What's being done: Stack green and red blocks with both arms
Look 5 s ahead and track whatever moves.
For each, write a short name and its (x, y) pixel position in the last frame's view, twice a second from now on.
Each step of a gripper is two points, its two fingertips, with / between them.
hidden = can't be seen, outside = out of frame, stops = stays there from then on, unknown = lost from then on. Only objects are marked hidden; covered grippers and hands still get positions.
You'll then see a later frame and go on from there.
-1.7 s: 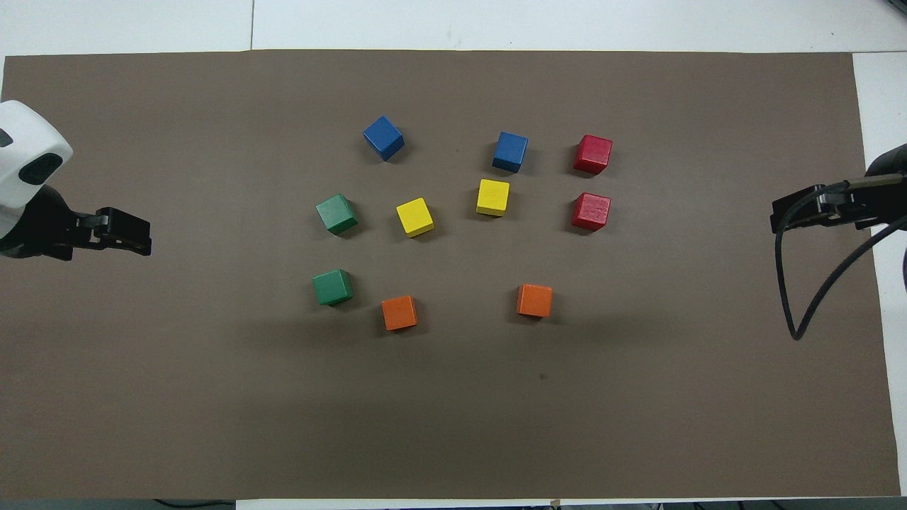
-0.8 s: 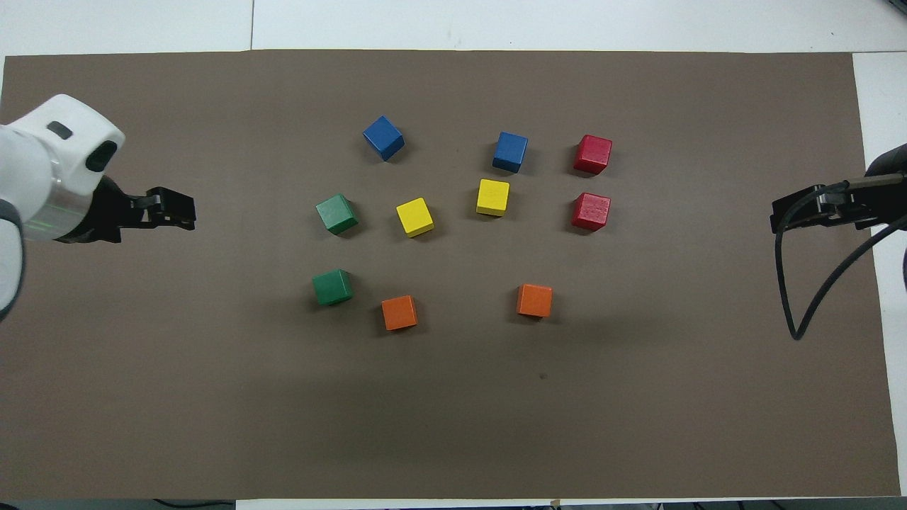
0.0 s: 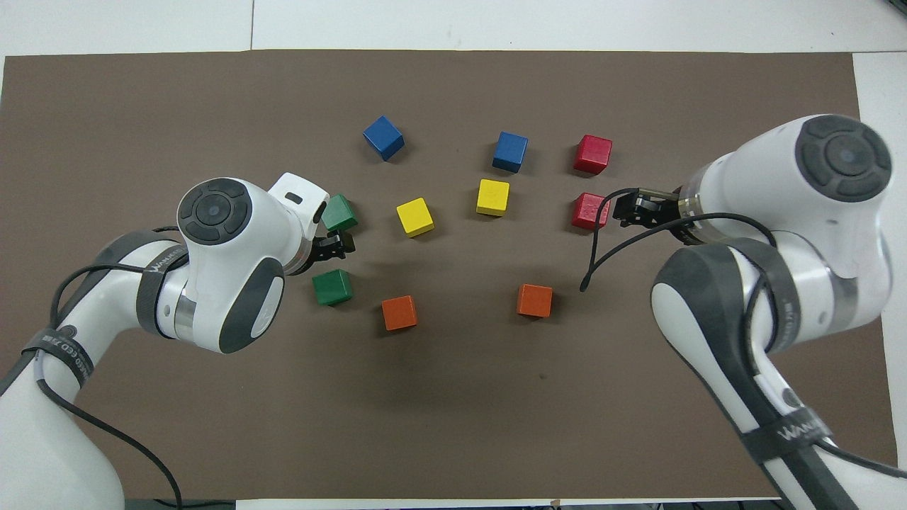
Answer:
green block: (333, 288) (335, 288) (284, 271) (178, 238) (173, 247) (177, 248) hidden (177, 248) hidden hidden (177, 248)
green block: (337, 214) (337, 214) (337, 214) (337, 214) (337, 214) (337, 214) (337, 214) (337, 214) (307, 214) (255, 217) (124, 241)
red block: (591, 211) (591, 211) (591, 211) (591, 211) (591, 211) (648, 217) (708, 222) (718, 223) stops
robot's left gripper: (338, 250)/(288, 265) (365, 271)/(319, 290) (316, 260)/(287, 269) (201, 232)/(171, 234) (186, 239)/(157, 242) (195, 225)/(144, 231) (309, 184)/(262, 210) (338, 182)/(298, 212) (355, 210)/(316, 232) (260, 213)/(230, 224) (151, 243)/(119, 246)
robot's right gripper: (687, 236)/(628, 220) (645, 233)/(596, 213) (625, 230)/(579, 211) (614, 227)/(573, 211) (605, 223)/(579, 212) (647, 226)/(618, 220) (734, 230)/(704, 230) (734, 230)/(705, 231) (748, 229)/(698, 230) (749, 189)/(692, 190) (659, 173)/(606, 164)

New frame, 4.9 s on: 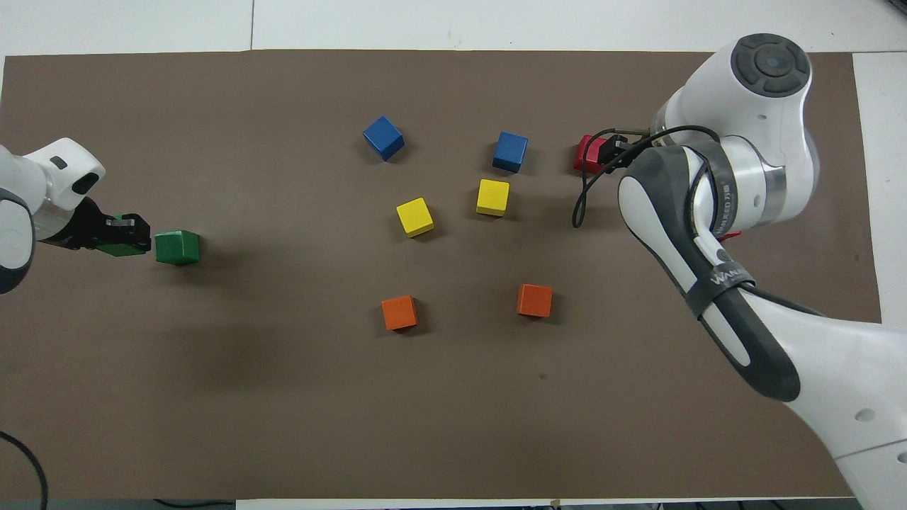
green block: (122, 241) (140, 241) (157, 241) stops
red block: (592, 154) (592, 154) (592, 154) (592, 154) (653, 171) (717, 211) (728, 222) (728, 219) (726, 216) stops
robot's left gripper: (143, 242)/(111, 245) (173, 242)/(142, 244) (176, 248)/(147, 249) (178, 248)/(146, 250) (143, 230)/(83, 234) (90, 248)/(17, 251) (118, 236)/(46, 236) (124, 247)/(53, 247) (129, 254)/(59, 254) (127, 251)/(57, 251) (150, 246)/(79, 249)
robot's right gripper: (666, 176)/(612, 167) (627, 160)/(578, 149) (617, 152)/(578, 143) (611, 152)/(584, 146) (655, 156)/(625, 154) (745, 207)/(713, 208) (755, 215)/(724, 216) (752, 208)/(721, 207) (749, 206)/(718, 205) (760, 204)/(708, 202) (816, 203)/(753, 205)

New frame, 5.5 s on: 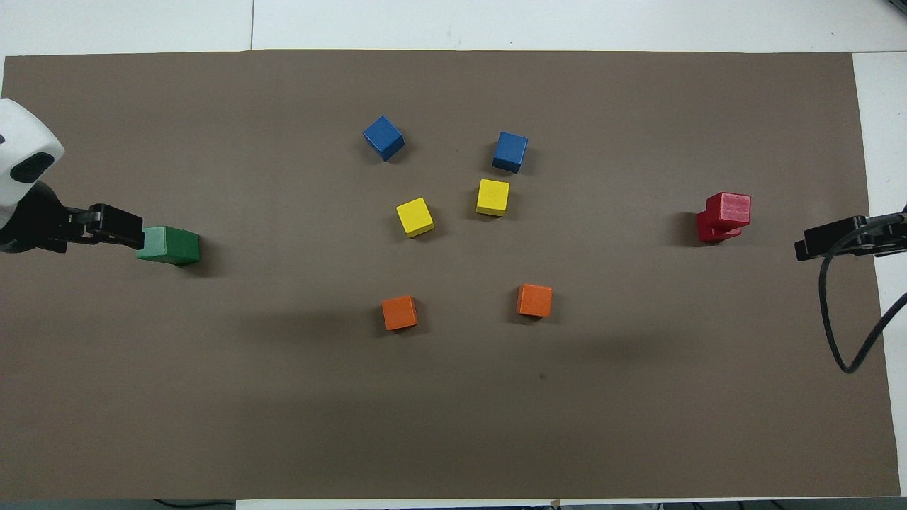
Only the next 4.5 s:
robot's right gripper: (876, 248)/(803, 251) (884, 257)/(809, 261) (872, 255)/(798, 260) (885, 247)/(808, 253) (886, 246)/(809, 252) (888, 246)/(810, 252) (888, 246)/(811, 252) (887, 245)/(810, 252) (897, 246)/(819, 251) (895, 245)/(818, 251)

